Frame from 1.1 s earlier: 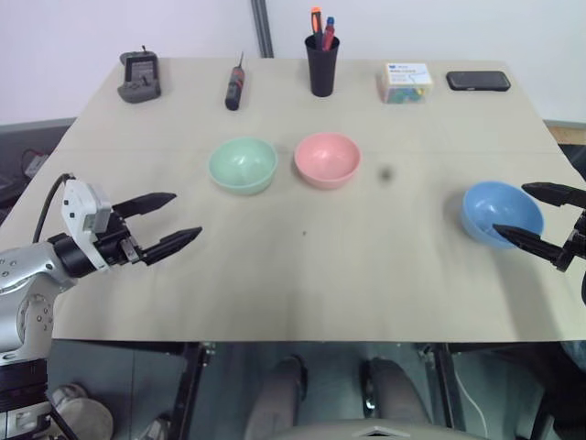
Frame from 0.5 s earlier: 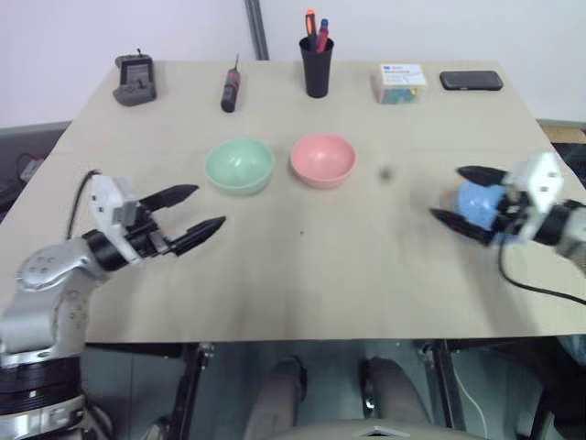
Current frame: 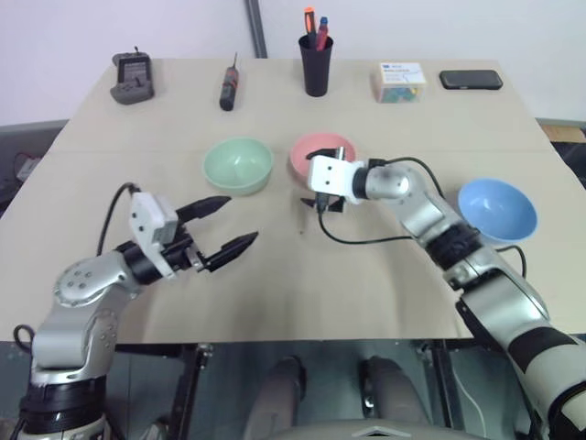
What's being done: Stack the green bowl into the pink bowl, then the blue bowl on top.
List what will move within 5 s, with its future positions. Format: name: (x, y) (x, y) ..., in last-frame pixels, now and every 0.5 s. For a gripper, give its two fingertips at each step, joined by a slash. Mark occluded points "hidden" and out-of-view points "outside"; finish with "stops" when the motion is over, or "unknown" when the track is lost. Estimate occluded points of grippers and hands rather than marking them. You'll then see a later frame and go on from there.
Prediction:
pink bowl: (324, 160) (325, 149) (330, 206) (330, 210) (330, 209) (331, 208) (338, 207) (345, 204) (336, 200) stops
green bowl: (237, 166) (237, 166) (237, 166) (236, 165) (235, 165) (246, 157) (308, 173) (353, 210) (340, 200) (333, 198) (331, 196)
blue bowl: (494, 209) (494, 209) (494, 209) (494, 209) (494, 209) (494, 209) (494, 209) (494, 209) (492, 206) (463, 189) (342, 175)
left gripper: (232, 198)/(259, 232) (222, 196)/(254, 232) (225, 191)/(255, 225) (233, 187)/(254, 215) (241, 183)/(253, 202) (256, 178)/(262, 190) (297, 178)/(300, 201) (319, 183)/(321, 223) (288, 181)/(300, 227) (270, 200)/(284, 245) (257, 203)/(277, 244)
right gripper: (306, 157)/(300, 199) (320, 174)/(319, 185) (324, 236)/(327, 247) (329, 215)/(323, 244) (338, 182)/(322, 222) (362, 163)/(337, 208) (419, 182)/(389, 217) (453, 192)/(420, 220) (462, 202)/(437, 218) (440, 200)/(427, 209) (337, 199)/(321, 212)

